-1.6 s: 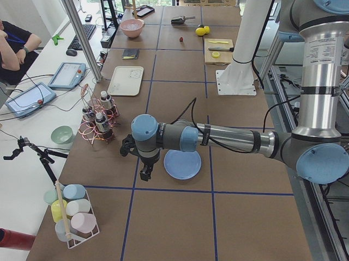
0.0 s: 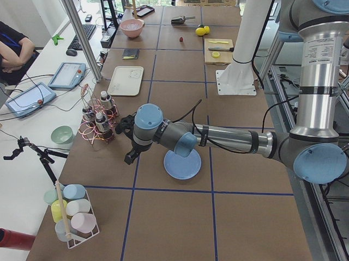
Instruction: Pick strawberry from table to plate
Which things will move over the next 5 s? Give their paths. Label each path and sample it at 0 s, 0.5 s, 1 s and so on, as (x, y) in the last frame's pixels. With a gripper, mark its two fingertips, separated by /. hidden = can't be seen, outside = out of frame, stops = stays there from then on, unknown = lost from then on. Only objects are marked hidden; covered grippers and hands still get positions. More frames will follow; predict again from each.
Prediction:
blue plate: (182, 163) (182, 163) (182, 163) (182, 163) (182, 163) (182, 163) (179, 152) (174, 133) (171, 115) (172, 98) (173, 80)
robot's left gripper: (131, 161)/(145, 147) (129, 155)/(145, 144) (144, 168)/(156, 155) (161, 177)/(166, 168) (168, 181)/(172, 172) (172, 181)/(177, 173) (174, 178)/(176, 174) (170, 161)/(170, 161) (162, 119)/(162, 118) (169, 89)/(169, 88) (170, 87)/(170, 86)

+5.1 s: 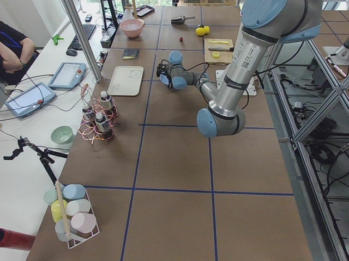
robot's left gripper: (171, 87)/(171, 87) (172, 89)/(172, 88) (172, 89)/(173, 87) (159, 94)/(164, 84) (122, 114)/(133, 107) (111, 174)/(127, 161) (143, 201)/(151, 181) (142, 190)/(146, 169) (142, 184)/(147, 164) stops
robot's right gripper: (177, 8)/(175, 3) (177, 8)/(175, 3) (176, 7)/(174, 3) (174, 6)/(172, 1) (173, 5)/(170, 1) (170, 8)/(167, 4) (170, 12)/(167, 8) (172, 20)/(171, 16) (179, 32)/(178, 27) (182, 40)/(180, 35) (182, 42)/(180, 37)

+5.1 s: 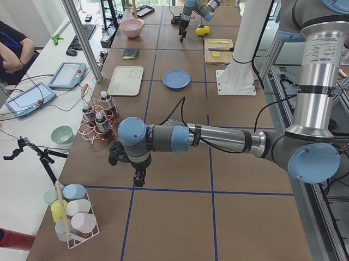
red strawberry: (181, 39) (181, 39) (181, 39) (180, 46) (177, 55) (175, 63) (175, 72) (176, 77) stops
robot's right gripper: (182, 42)/(180, 37) (182, 42)/(180, 38) (182, 42)/(180, 39) (180, 43)/(179, 41) (173, 51)/(172, 49) (173, 63)/(173, 61) (175, 77)/(175, 75) (175, 81)/(176, 78) (175, 81)/(176, 78) (175, 82)/(176, 78) (173, 80)/(174, 74)

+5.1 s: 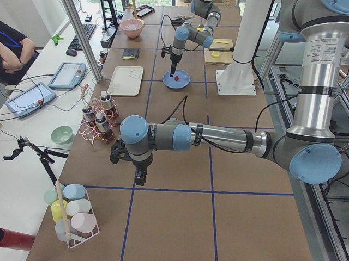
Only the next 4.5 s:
robot's right gripper: (171, 78)/(172, 70) (158, 54)/(158, 46) (154, 23)/(153, 16) (167, 6)/outside (173, 6)/(173, 1) stops

